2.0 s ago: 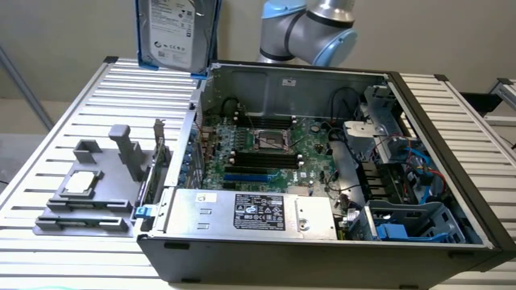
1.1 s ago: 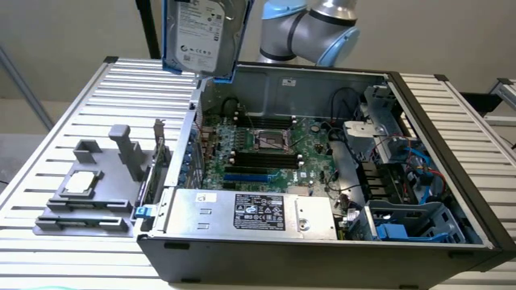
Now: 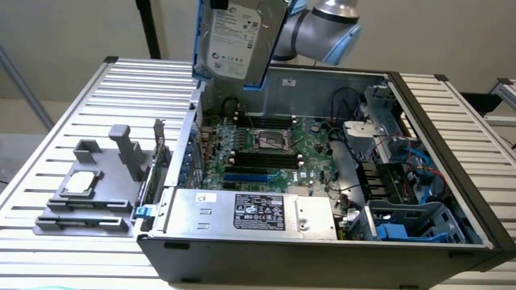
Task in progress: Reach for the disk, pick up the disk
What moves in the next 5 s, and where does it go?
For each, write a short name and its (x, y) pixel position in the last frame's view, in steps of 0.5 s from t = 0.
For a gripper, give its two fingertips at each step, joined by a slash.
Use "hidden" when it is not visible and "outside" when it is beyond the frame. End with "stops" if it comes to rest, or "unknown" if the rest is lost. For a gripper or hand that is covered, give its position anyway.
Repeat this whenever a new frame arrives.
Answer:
hard disk in blue caddy: (241, 35) (255, 38) (270, 42) (282, 44) (298, 49) (314, 54) (330, 59) (345, 64) (360, 69) (376, 76) (391, 82)
black robot gripper: (219, 7)/(220, 2) (234, 11)/(235, 6) (250, 16)/(250, 10) (263, 19)/(262, 14) (280, 24)/(279, 18) (297, 29)/(295, 24) (314, 35)/(311, 30) (329, 41)/(326, 35) (344, 47)/(341, 41) (360, 54)/(356, 48) (375, 62)/(371, 55)

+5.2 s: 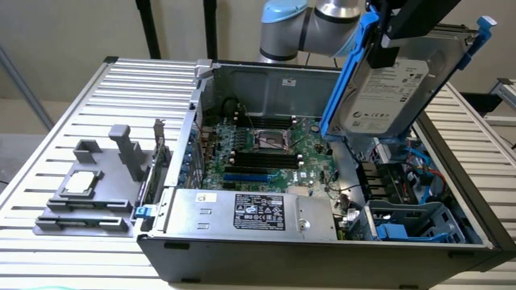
hard disk in blue caddy: (397, 85) (412, 93) (427, 101) (444, 110) (460, 121) (476, 129) (485, 136) (484, 139) (485, 141) stops
black robot gripper: (381, 65)/(377, 58) (398, 74)/(392, 66) (415, 83)/(409, 75) (434, 94)/(427, 86) (456, 105)/(447, 96) (475, 114)/(467, 104) (487, 121)/(478, 111) (486, 124)/(477, 114) (488, 127)/(479, 117) stops

